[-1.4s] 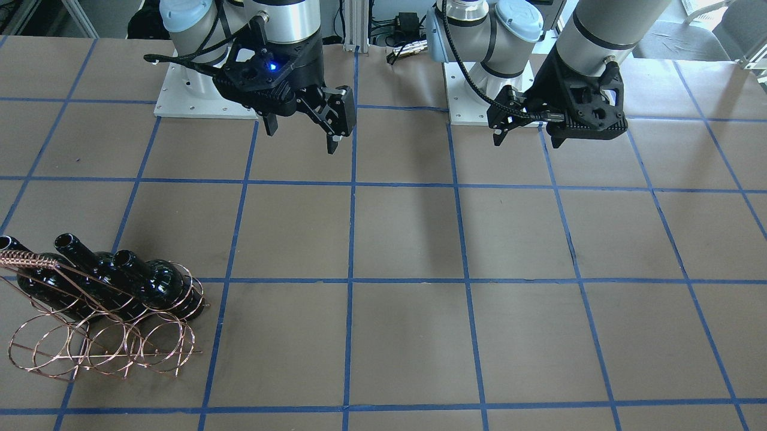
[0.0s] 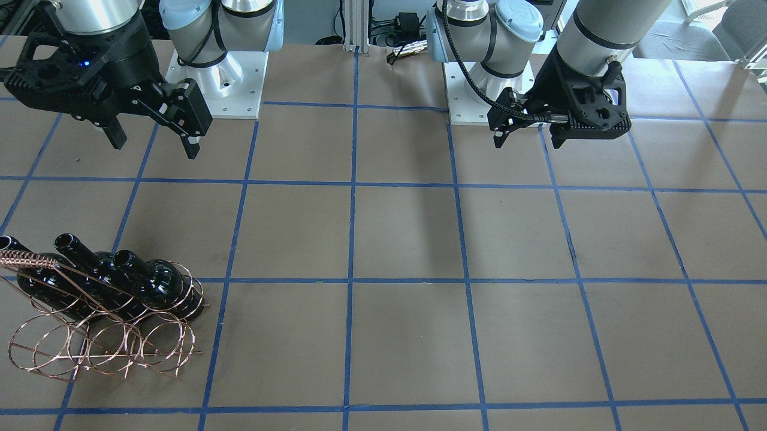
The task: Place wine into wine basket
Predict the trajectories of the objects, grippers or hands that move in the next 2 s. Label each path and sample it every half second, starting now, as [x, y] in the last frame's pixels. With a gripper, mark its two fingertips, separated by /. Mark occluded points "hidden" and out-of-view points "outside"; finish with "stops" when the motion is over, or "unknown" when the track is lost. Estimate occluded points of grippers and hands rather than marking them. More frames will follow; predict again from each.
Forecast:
robot's right gripper: [194, 152]/[125, 141] [188, 146]/[120, 136] [195, 128]/[125, 125] stops

